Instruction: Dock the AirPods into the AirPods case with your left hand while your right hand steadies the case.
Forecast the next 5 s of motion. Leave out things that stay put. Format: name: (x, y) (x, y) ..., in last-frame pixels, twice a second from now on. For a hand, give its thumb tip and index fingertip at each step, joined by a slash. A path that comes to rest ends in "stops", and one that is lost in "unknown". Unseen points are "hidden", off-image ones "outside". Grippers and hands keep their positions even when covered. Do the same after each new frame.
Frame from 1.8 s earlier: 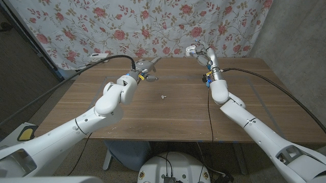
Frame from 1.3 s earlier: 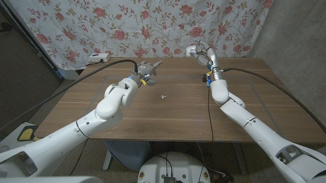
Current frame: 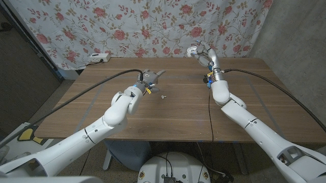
left hand: (159, 90)/(157, 83) (159, 91)/(158, 85) (159, 92)/(158, 86) (158, 93)/(158, 87) (157, 93)/(157, 87) (157, 95)/(157, 89) (158, 96)/(157, 90) (160, 97)/(158, 91) (160, 98)/(159, 92) stops

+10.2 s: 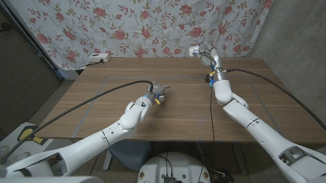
white earbud: (165, 96) (165, 96) (165, 92) (165, 88) (165, 83) (165, 79) (165, 74) (165, 70) (166, 65) (167, 62) (169, 59)
white AirPods case: (194, 51) (194, 51) (194, 51) (195, 51) (196, 51) (197, 53) (198, 54) (199, 56) (198, 58) (195, 60) (192, 62)
left hand: (165, 98)/(164, 95) (165, 97)/(163, 95) (165, 93)/(163, 90) (165, 89)/(163, 86) (165, 85)/(164, 82) (165, 80)/(164, 77) (165, 76)/(164, 73) (165, 71)/(164, 68) (166, 66)/(164, 64) (167, 63)/(166, 61) (169, 60)/(168, 58)
right hand: (194, 53)/(197, 50) (193, 53)/(197, 50) (194, 54)/(197, 50) (194, 54)/(198, 51) (195, 54)/(199, 51) (196, 55)/(200, 52) (197, 57)/(201, 54) (197, 59)/(201, 56) (196, 61)/(201, 58) (194, 63)/(198, 60) (191, 65)/(195, 62)

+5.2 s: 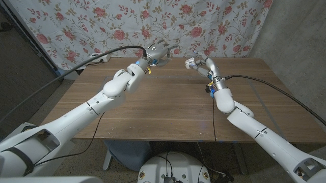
white earbud: (170, 58) (172, 58) (175, 57) (177, 57) (180, 57) stops
white AirPods case: (190, 63) (187, 63) (183, 63) (181, 63) (180, 62) stops
left hand: (170, 59)/(169, 57) (172, 59)/(171, 57) (175, 58)/(174, 56) (177, 58)/(176, 56) (179, 59)/(179, 56) (181, 59)/(181, 56) stops
right hand: (190, 66)/(193, 63) (186, 66)/(190, 63) (183, 66)/(187, 62) (181, 65)/(185, 62) (181, 64)/(184, 61) stops

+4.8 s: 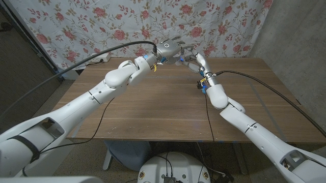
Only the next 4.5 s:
left hand: (181, 58)/(182, 55) (181, 59)/(183, 54) (181, 60)/(184, 53) (183, 61)/(186, 51) (183, 61)/(188, 50) (180, 61)/(184, 44) (175, 61)/(176, 42) (171, 62)/(168, 43) (163, 62)/(158, 44) (156, 62)/(149, 45)

